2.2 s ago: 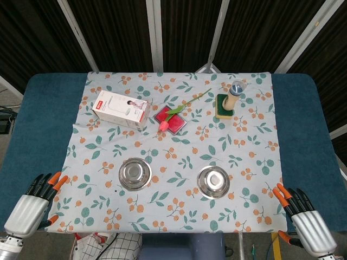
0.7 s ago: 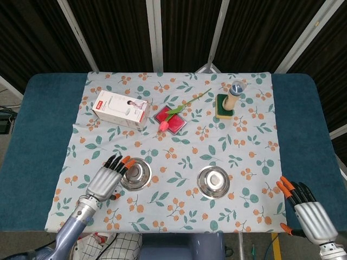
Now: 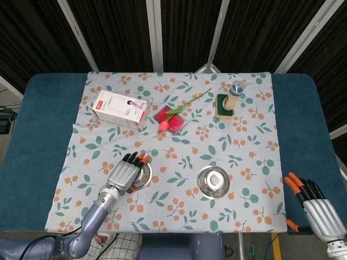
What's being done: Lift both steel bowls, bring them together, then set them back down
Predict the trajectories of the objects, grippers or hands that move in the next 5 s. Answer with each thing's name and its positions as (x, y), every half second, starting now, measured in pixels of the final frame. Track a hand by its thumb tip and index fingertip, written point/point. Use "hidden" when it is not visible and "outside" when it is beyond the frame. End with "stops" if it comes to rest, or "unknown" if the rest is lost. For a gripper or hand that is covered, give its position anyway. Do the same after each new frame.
steel bowl: (135, 174) (137, 173) (132, 169) (119, 157) (113, 152) (113, 150) (114, 149) (116, 150) (124, 150) (142, 154) (160, 159)
steel bowl: (213, 181) (213, 181) (213, 181) (213, 181) (213, 181) (213, 181) (213, 183) (213, 181) (212, 166) (220, 150) (211, 153)
left robot hand: (134, 190)/(149, 157) (135, 188)/(148, 161) (131, 184)/(143, 156) (118, 174)/(128, 141) (113, 169)/(123, 136) (113, 166)/(122, 135) (114, 165)/(123, 134) (116, 166)/(126, 135) (125, 167)/(132, 133) (146, 173)/(149, 136) (164, 180)/(167, 143)
right robot hand: (287, 221)/(286, 178) (288, 222)/(287, 179) (279, 220)/(275, 178) (243, 215)/(229, 177) (224, 205)/(208, 171) (219, 201)/(203, 168) (219, 199)/(203, 168) (218, 196)/(206, 165) (213, 184)/(209, 149) (216, 166)/(218, 132) (206, 168)/(208, 135)

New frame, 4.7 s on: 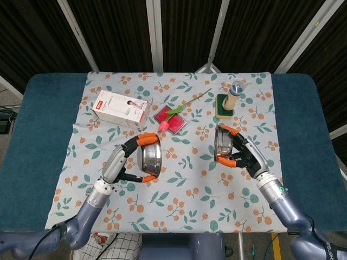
steel bowl: (150, 156) (167, 161) (172, 161) (169, 161) (171, 161) (182, 164) (184, 176) (168, 177) (147, 180) (126, 182) (121, 182)
steel bowl: (223, 144) (203, 160) (185, 168) (194, 163) (197, 161) (196, 162) (205, 155) (217, 151) (222, 162) (217, 177) (214, 181)
left robot hand: (155, 177)/(157, 139) (171, 181)/(174, 145) (176, 181)/(179, 145) (172, 181)/(176, 146) (173, 182)/(178, 147) (183, 184)/(190, 149) (185, 195)/(195, 160) (168, 198)/(180, 160) (146, 197)/(159, 165) (122, 198)/(141, 165) (126, 198)/(140, 162)
right robot hand: (218, 159)/(222, 126) (198, 175)/(200, 141) (182, 187)/(184, 150) (191, 180)/(195, 146) (194, 178)/(199, 144) (191, 180)/(194, 145) (202, 173)/(205, 139) (211, 168)/(214, 134) (224, 179)/(218, 146) (223, 192)/(210, 163) (215, 200)/(205, 168)

